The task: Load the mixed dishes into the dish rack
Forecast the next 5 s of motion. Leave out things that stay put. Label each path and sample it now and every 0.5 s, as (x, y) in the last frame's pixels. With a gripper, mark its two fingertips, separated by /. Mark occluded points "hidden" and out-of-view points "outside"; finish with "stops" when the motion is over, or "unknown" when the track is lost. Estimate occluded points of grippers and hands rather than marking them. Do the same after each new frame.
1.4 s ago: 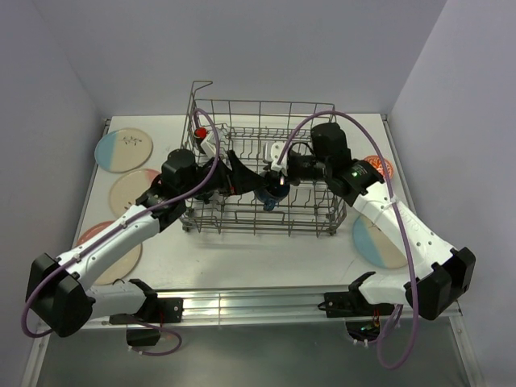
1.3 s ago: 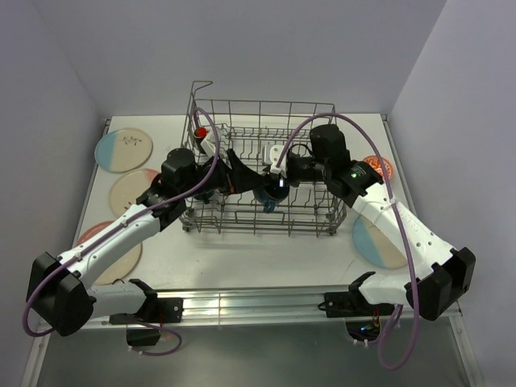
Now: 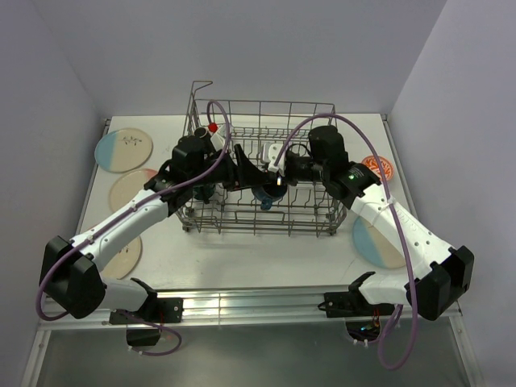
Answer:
dark blue mug: (269, 189) (264, 184) (259, 179) (256, 176) (254, 175) (253, 175) (252, 175) (254, 177) (255, 176) (258, 175) (263, 177)
robot's left gripper: (261, 184)/(270, 180) (254, 184)/(264, 180) (249, 183)/(259, 178) (247, 169)/(259, 161) (244, 175)/(256, 164) (244, 176)/(256, 165) (244, 176)/(256, 164) (246, 178)/(257, 166) (247, 175)/(257, 162) (249, 173)/(259, 159) (244, 156)/(254, 140)
robot's right gripper: (261, 172)/(262, 168) (261, 175)/(263, 160) (265, 171)/(268, 156) (276, 179)/(273, 162) (266, 202)/(256, 189) (258, 201)/(247, 192) (253, 190)/(249, 188) (250, 193)/(247, 190) (249, 189)/(246, 185) (254, 187)/(251, 182) (260, 188)/(258, 184)

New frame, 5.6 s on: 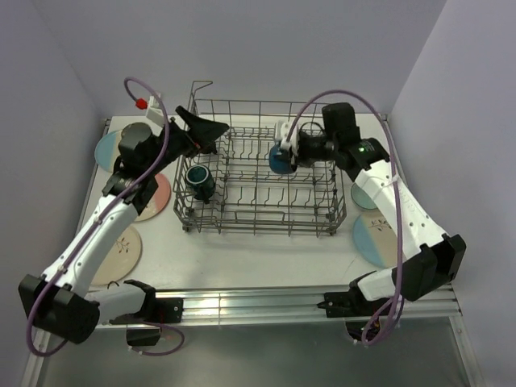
dark blue mug: (282, 160) (280, 141) (278, 136) (276, 138) (275, 140) (267, 150) (259, 159) (251, 168) (249, 175) (246, 180) (246, 182)
robot's left gripper: (216, 135)/(227, 125) (246, 147)/(265, 147) (251, 136)/(275, 145) (259, 137)/(282, 151) (259, 140)/(275, 150) (250, 140)/(265, 155) (242, 151)/(251, 170) (237, 156)/(243, 176) (236, 162)/(239, 182) stops
robot's right gripper: (277, 157)/(277, 152) (280, 125)/(282, 123) (281, 119)/(284, 119) (279, 122)/(282, 122) (276, 128)/(278, 128) (269, 137)/(272, 136) (261, 147)/(264, 144) (255, 172)/(259, 166) (254, 181)/(256, 177) (252, 187)/(254, 183) (251, 188)/(252, 185)

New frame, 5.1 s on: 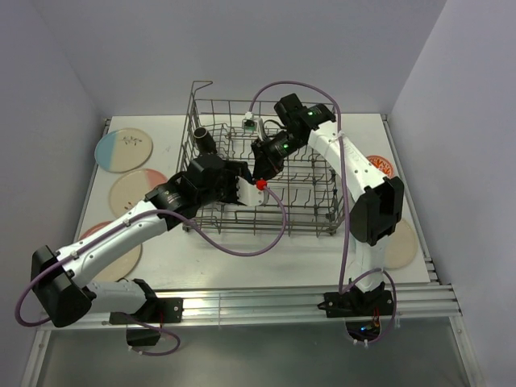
robot's right gripper: (251, 186)/(252, 184) (251, 183)/(252, 181) (250, 183)/(251, 182) (251, 184)/(252, 183) (252, 190)/(253, 186) (250, 190)/(251, 187) (249, 190)/(250, 188) (249, 191)/(249, 189) (250, 190)/(250, 189) (251, 190)/(252, 189) (249, 196)/(248, 192)

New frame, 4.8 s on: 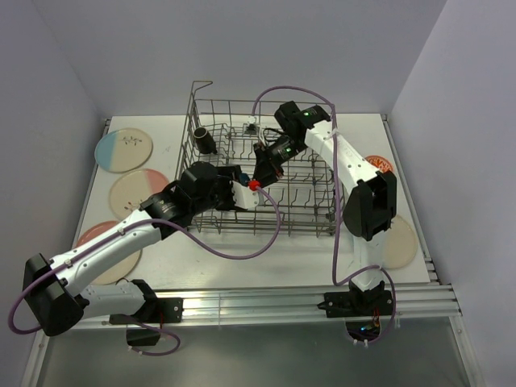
robot's right gripper: (250, 192)/(250, 189) (247, 200)/(246, 197) (246, 200)/(245, 197) (247, 199)/(246, 197) (248, 196)/(247, 194) (249, 195)/(248, 194) (251, 197)/(250, 196) (250, 200)/(248, 197) (251, 203)/(248, 199) (251, 203)/(249, 201) (251, 204)/(250, 203)

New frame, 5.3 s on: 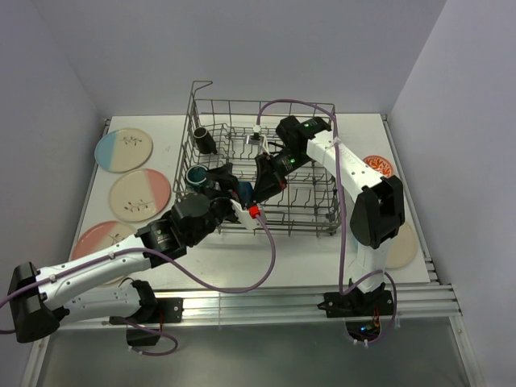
dark blue mug: (240, 193) (239, 192) (238, 184) (237, 165) (231, 138) (222, 112) (210, 136) (206, 144) (204, 150) (204, 152) (203, 155)
robot's left gripper: (233, 164)/(242, 191) (228, 165)/(241, 193) (223, 172)/(235, 200) (204, 170)/(226, 196) (172, 146)/(206, 149) (165, 156)/(193, 149) (156, 160)/(183, 151) (161, 165)/(186, 155) (160, 167)/(185, 157) stops
robot's right gripper: (251, 204)/(250, 203) (250, 203)/(250, 203) (250, 197)/(250, 196) (254, 183)/(253, 183) (244, 152)/(246, 150) (231, 126)/(234, 124) (223, 149)/(225, 146) (214, 157)/(216, 155) (213, 162)/(216, 160) (210, 166)/(213, 165) (210, 168)/(212, 166)

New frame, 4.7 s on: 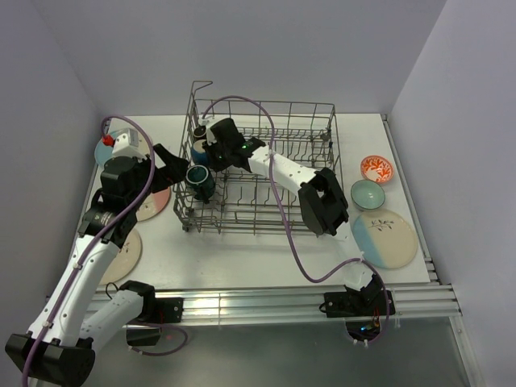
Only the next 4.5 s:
robot's left gripper: (162, 170)/(186, 161) (162, 170)/(186, 161) (162, 173)/(185, 163) (160, 172)/(184, 161) (127, 170)/(144, 150) (142, 194)/(155, 175) (141, 203)/(156, 186) (136, 198)/(155, 184) (134, 184)/(156, 173) (145, 169)/(165, 164)
robot's right gripper: (210, 167)/(213, 165) (208, 170)/(212, 168) (208, 171)/(215, 166) (208, 158)/(219, 149) (249, 152)/(255, 140) (324, 151)/(334, 148) (372, 175)/(383, 179) (376, 186)/(388, 189) (377, 194)/(387, 196) (380, 196)/(380, 196)

